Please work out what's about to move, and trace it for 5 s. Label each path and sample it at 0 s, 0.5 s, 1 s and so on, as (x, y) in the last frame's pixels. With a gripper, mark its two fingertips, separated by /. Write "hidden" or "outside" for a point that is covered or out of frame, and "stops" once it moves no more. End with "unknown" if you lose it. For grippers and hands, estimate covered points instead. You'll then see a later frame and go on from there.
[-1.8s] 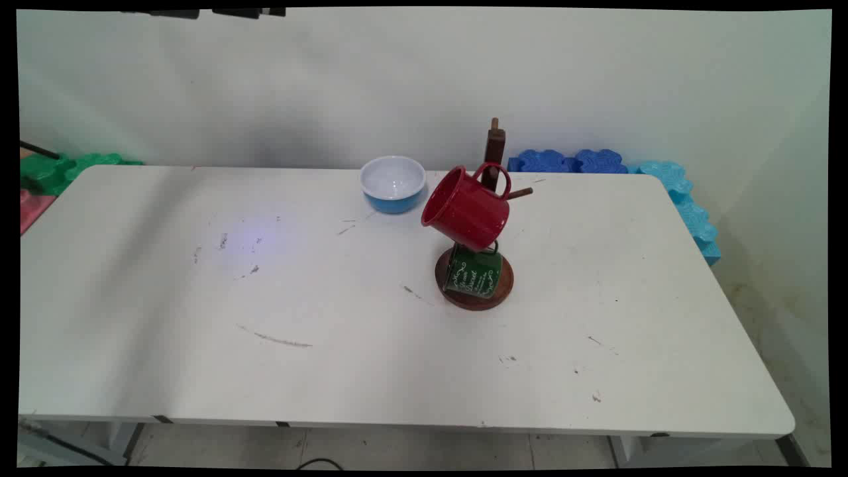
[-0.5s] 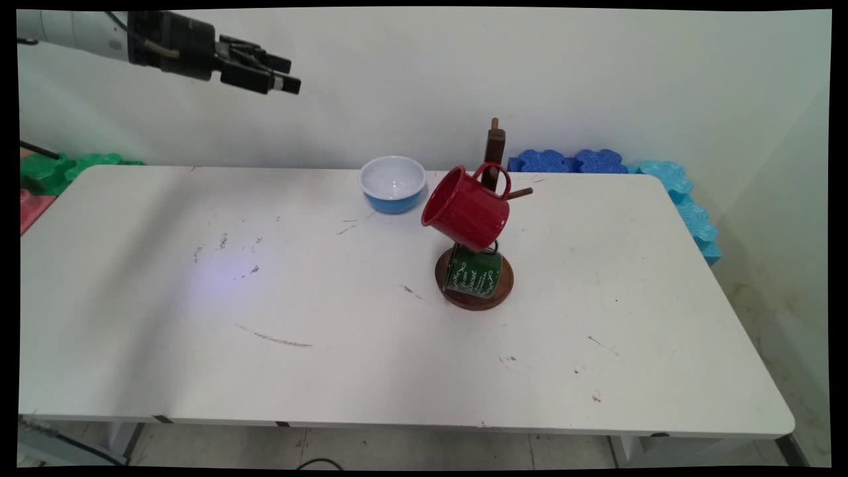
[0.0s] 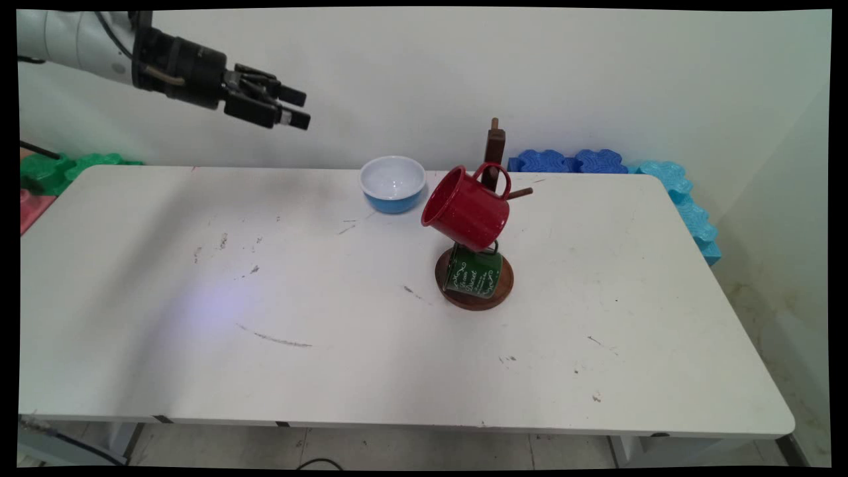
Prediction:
black robot gripper: (307, 122)/(303, 99) (321, 155)/(322, 129) (334, 187)/(341, 156) (361, 210)/(370, 175) (391, 221)/(399, 182) (418, 226)/(425, 187) (437, 226)/(441, 188) (452, 224)/(453, 188) (458, 223)/(454, 189) (466, 219)/(462, 202) (467, 219)/(463, 204)

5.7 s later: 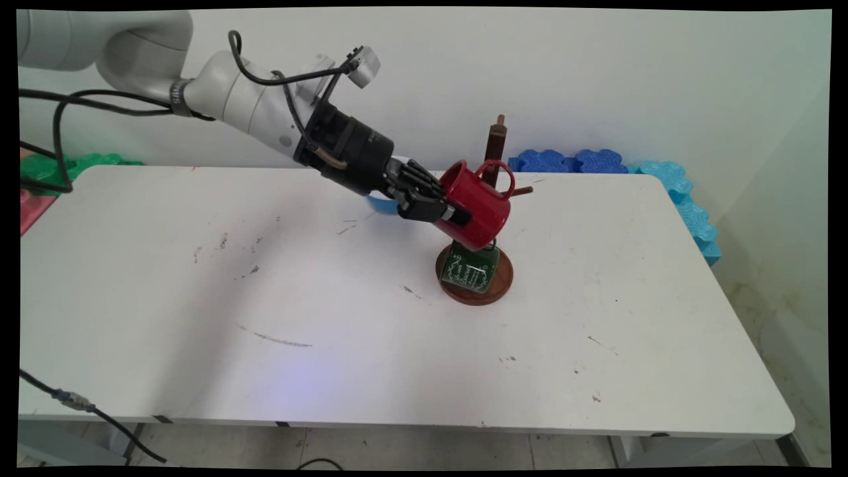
red mug: (470, 205) (471, 208) (464, 212) (442, 220) (410, 230) (372, 240) (333, 239) (305, 231) (304, 225) (311, 223) (323, 223)
black robot gripper: (468, 220)/(464, 205) (466, 222)/(462, 208) (458, 227)/(455, 212) (435, 237)/(433, 221) (401, 248)/(401, 231) (362, 259)/(363, 240) (322, 258)/(324, 240) (295, 251)/(297, 235) (297, 246)/(298, 231) (304, 245)/(305, 230) (315, 244)/(316, 231)

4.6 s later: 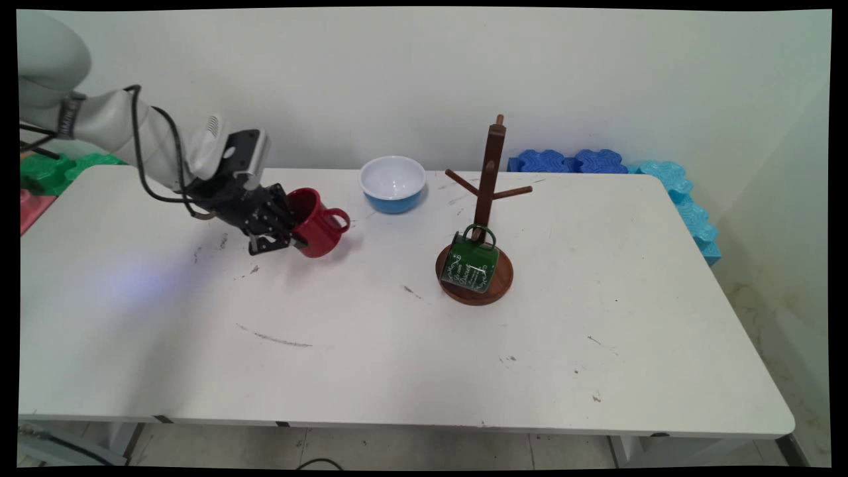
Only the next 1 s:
red mug: (313, 223) (325, 223) (335, 224)
black robot gripper: (306, 245)/(307, 231) (317, 244)/(319, 231) (327, 245)/(327, 232)

